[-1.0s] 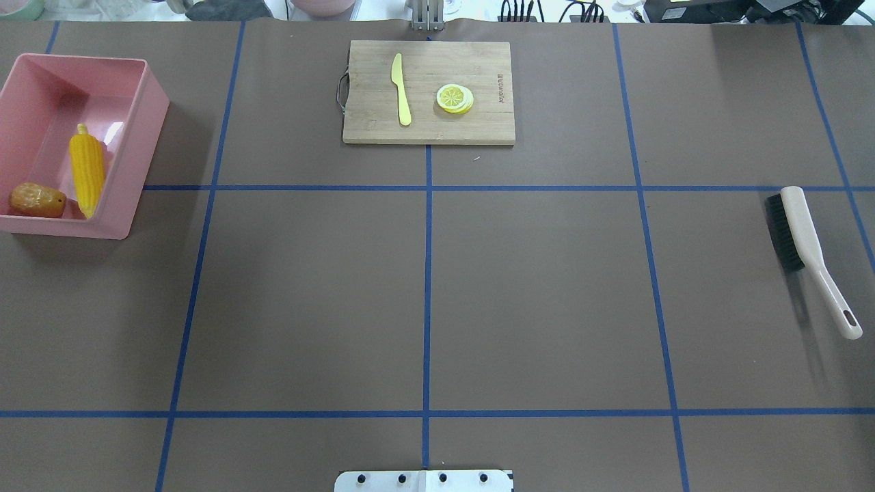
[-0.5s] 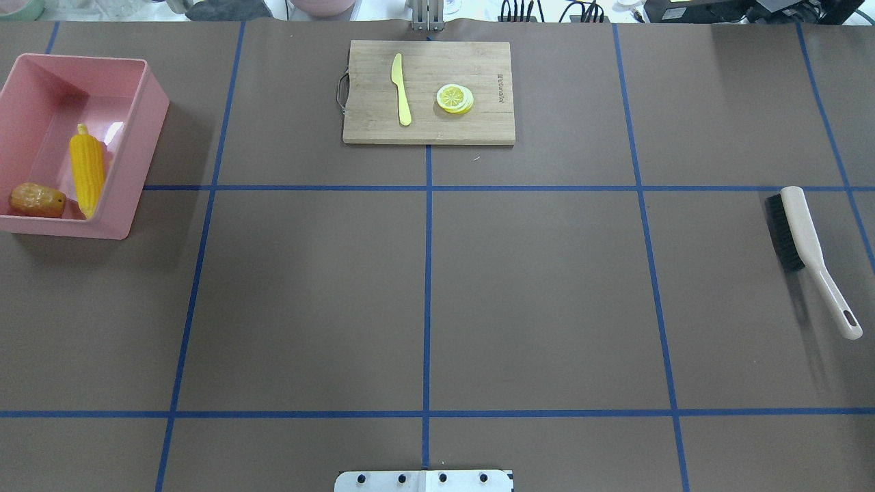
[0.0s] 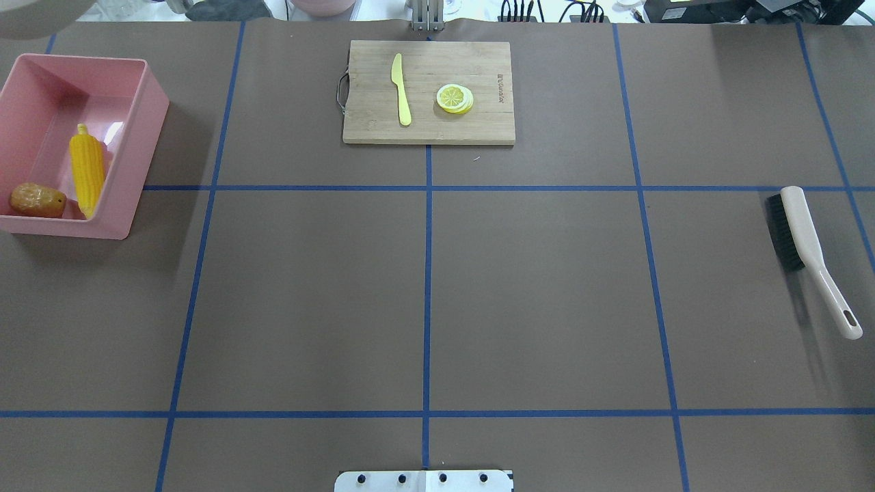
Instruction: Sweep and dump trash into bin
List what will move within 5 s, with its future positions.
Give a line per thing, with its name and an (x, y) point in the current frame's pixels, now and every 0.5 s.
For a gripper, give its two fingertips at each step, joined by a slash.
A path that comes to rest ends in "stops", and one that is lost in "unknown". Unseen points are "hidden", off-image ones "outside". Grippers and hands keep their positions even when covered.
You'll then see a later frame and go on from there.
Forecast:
white plastic dustpan: (20, 3) (120, 52) (220, 142) (287, 223) (298, 258) (309, 273) (325, 282) (322, 287) stops
robot's left gripper: outside (45, 125)/(59, 138) (136, 189)/(144, 206) (194, 247)/(195, 266) (220, 265)/(217, 283) (228, 272)/(226, 289) (252, 281)/(249, 298) (251, 281)/(248, 300) (250, 263)/(241, 312) (222, 249)/(215, 302) (130, 167)/(139, 218)

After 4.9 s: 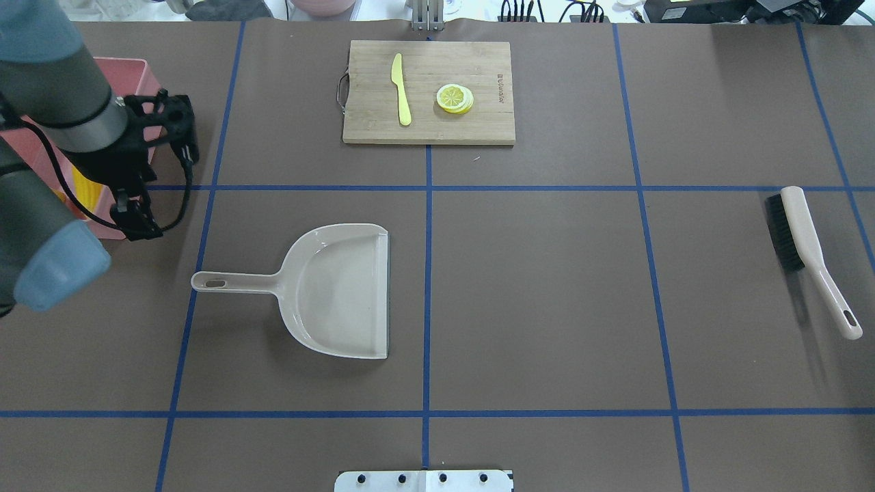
robot's left gripper: (152, 186)/(157, 238) (48, 110)/(76, 154) outside outside outside outside outside outside stops

